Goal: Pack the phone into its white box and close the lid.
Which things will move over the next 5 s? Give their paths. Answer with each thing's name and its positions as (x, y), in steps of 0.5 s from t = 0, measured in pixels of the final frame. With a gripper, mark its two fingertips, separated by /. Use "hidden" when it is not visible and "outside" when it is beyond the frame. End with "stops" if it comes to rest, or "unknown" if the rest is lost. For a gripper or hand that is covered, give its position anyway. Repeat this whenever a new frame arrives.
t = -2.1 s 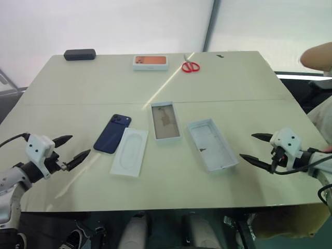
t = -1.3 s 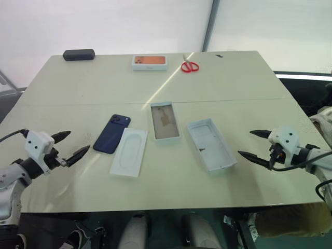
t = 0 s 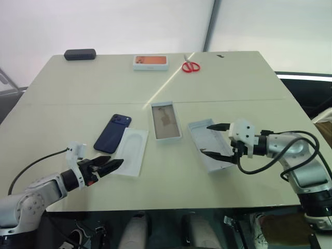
white insert tray: (130, 152) (133, 153) (137, 153) (135, 146) (132, 139) (129, 134) (132, 132) (138, 129) (144, 128) (155, 136) (159, 141)
white box base: (165, 122) (165, 122) (165, 122) (165, 122) (165, 122) (165, 122) (164, 128) (161, 137) (160, 143) stops
left gripper: (111, 157)/(124, 160) (122, 157)/(130, 159) (132, 159)/(133, 159) (127, 154)/(129, 154) (123, 148)/(125, 149) (120, 144)/(122, 145) (122, 141)/(124, 142) (128, 138)/(130, 139) (134, 137)/(136, 138) (144, 141)/(146, 142) (141, 135)/(147, 137)
right gripper: (206, 128)/(201, 151) (204, 127)/(198, 151) (202, 126)/(197, 150) (190, 126)/(184, 150) (178, 127)/(173, 150) (168, 131)/(167, 150) (163, 139)/(163, 154) (159, 147)/(159, 165) (168, 145)/(166, 164) (189, 134)/(185, 152) (179, 130)/(175, 146)

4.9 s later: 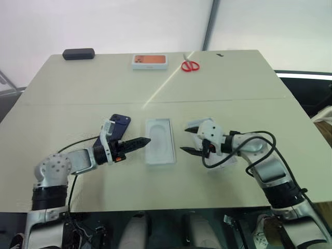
left gripper: (147, 138)/(151, 140) (119, 122)/(132, 126) (112, 124)/(128, 130) (112, 124)/(128, 131) (112, 124)/(128, 131) (106, 127)/(120, 132) (93, 133)/(99, 133) (100, 138)/(105, 135) (105, 141)/(110, 138) (109, 143)/(114, 141) (114, 146)/(118, 143)
right gripper: (184, 130)/(179, 148) (158, 129)/(156, 138) (158, 139)/(157, 142) (159, 142)/(159, 143) (157, 139)/(157, 140) (147, 130)/(147, 132) (120, 132)/(120, 134) (117, 142)/(117, 144) (122, 141)/(122, 143) stops

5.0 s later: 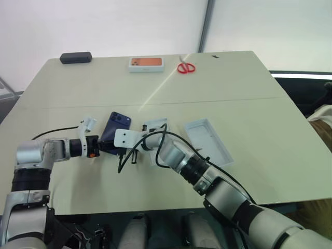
white insert tray: (160, 142) (159, 142) (159, 142) (159, 142) (159, 142) (161, 141) (161, 141) (162, 141) (161, 139) (159, 138) (156, 132)
white box base: (160, 143) (159, 143) (159, 143) (159, 143) (159, 143) (162, 142) (162, 142) (163, 142) (161, 141) (160, 139) (156, 133)
dark blue phone: (115, 134) (113, 134) (114, 135) (115, 135) (116, 133) (113, 130) (117, 132) (122, 129) (124, 128) (125, 127) (127, 127)
left gripper: (114, 146)/(118, 143) (115, 138)/(119, 135) (114, 139)/(117, 137) (114, 141)/(117, 138) (116, 141)/(118, 139) (114, 139)/(117, 136) (118, 140)/(121, 137) (124, 137)/(127, 135) (126, 136)/(128, 134) (127, 135)/(130, 133) (130, 135)/(132, 132)
right gripper: (122, 141)/(122, 143) (122, 142)/(122, 144) (123, 142)/(123, 144) (123, 142)/(123, 144) (123, 143)/(123, 145) (116, 128)/(112, 137) (156, 137)/(156, 163) (165, 154)/(168, 171) (161, 154)/(163, 167) (158, 154)/(158, 163) (152, 145)/(149, 159)

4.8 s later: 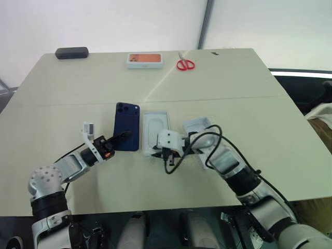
dark blue phone: (127, 127) (128, 127) (128, 127) (129, 127) (130, 127) (134, 128) (140, 131) (147, 135) (152, 135) (155, 136) (156, 137)
left gripper: (129, 134)/(132, 132) (130, 135)/(133, 133) (130, 135)/(132, 132) (131, 135)/(133, 133) (132, 135)/(135, 133) (136, 136)/(138, 134) (141, 139)/(144, 136) (148, 141)/(151, 137) (153, 139)/(157, 135) (151, 140)/(156, 138) (145, 134)/(150, 135)
right gripper: (153, 148)/(151, 155) (151, 142)/(147, 164) (152, 128)/(147, 144) (150, 137)/(147, 147) (148, 147)/(147, 150) (150, 143)/(150, 148) (162, 133)/(160, 146) (176, 125)/(172, 147) (175, 126)/(170, 148) (171, 125)/(167, 148) (171, 125)/(167, 149)

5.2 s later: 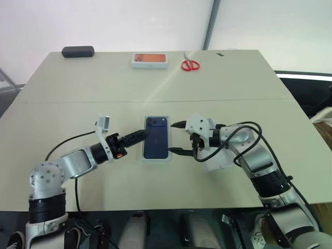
white box base: (156, 139) (157, 139) (158, 139) (168, 139) (187, 138) (197, 137) (198, 138) (198, 139) (196, 138) (194, 138) (193, 139)
dark blue phone: (156, 137) (157, 137) (158, 137) (168, 138) (186, 137) (197, 136) (198, 136) (197, 137) (196, 137) (194, 137) (192, 137)
white box lid: (212, 145) (213, 145) (213, 145) (220, 145) (235, 145) (244, 144) (244, 144) (243, 143) (244, 140) stops
left gripper: (144, 131)/(148, 133) (128, 125)/(129, 126) (140, 136)/(142, 138) (153, 141)/(154, 143) (171, 140)/(173, 141) (182, 139)/(183, 140) (182, 140)/(184, 141) (181, 140)/(182, 141) (176, 134)/(178, 135) (159, 124)/(169, 133) (151, 119)/(163, 132)
right gripper: (171, 126)/(167, 149) (173, 133)/(173, 134) (173, 137)/(172, 139) (182, 138)/(181, 140) (200, 137)/(200, 139) (211, 136)/(211, 138) (212, 137)/(212, 139) (211, 136)/(211, 138) (213, 129)/(212, 131) (216, 117)/(206, 131) (228, 121)/(213, 135)

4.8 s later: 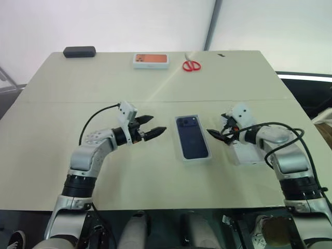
white box lid: (244, 140) (244, 140) (244, 140) (244, 140) (243, 139) (229, 114) (198, 90) (174, 110) (170, 123) (169, 131) (180, 134)
left gripper: (154, 117)/(167, 128) (146, 121)/(156, 139) (148, 125)/(157, 144) (150, 130)/(158, 149) (151, 133)/(159, 154) (149, 128)/(158, 149) (146, 120)/(157, 138) (148, 119)/(159, 134) (153, 129)/(159, 136) (158, 137)/(160, 139) (171, 133)/(173, 134)
right gripper: (221, 115)/(206, 130) (239, 130)/(222, 143) (236, 136)/(223, 147) (234, 142)/(225, 150) (232, 147)/(226, 152) (219, 126)/(218, 128) (194, 104)/(192, 105) (173, 125)/(171, 126) (169, 132)/(167, 133) (167, 135)/(165, 136) (195, 126)/(191, 129)

